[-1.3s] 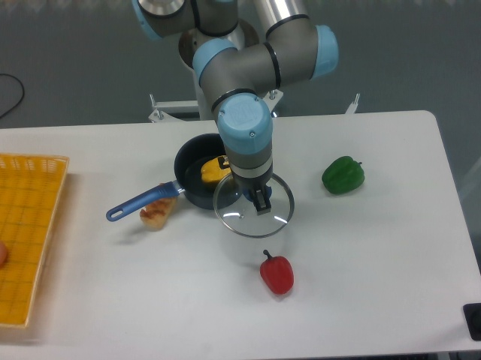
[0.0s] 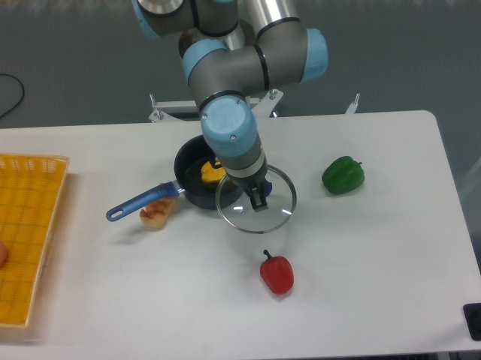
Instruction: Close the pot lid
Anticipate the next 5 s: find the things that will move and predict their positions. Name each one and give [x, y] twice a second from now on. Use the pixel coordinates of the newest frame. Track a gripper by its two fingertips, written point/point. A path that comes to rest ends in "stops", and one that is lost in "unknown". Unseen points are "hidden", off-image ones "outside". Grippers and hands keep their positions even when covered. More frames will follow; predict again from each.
glass lid with blue knob: [256, 199] [241, 190] [228, 182] [219, 174] [215, 169] [213, 165] [213, 163] [213, 163] stops
gripper: [261, 201]/[254, 178] [246, 194]/[240, 171] [231, 186]/[226, 163] [222, 179]/[218, 156] [215, 173]/[211, 150] [213, 169]/[209, 146] [214, 167]/[211, 144] [212, 168]/[208, 145] stops

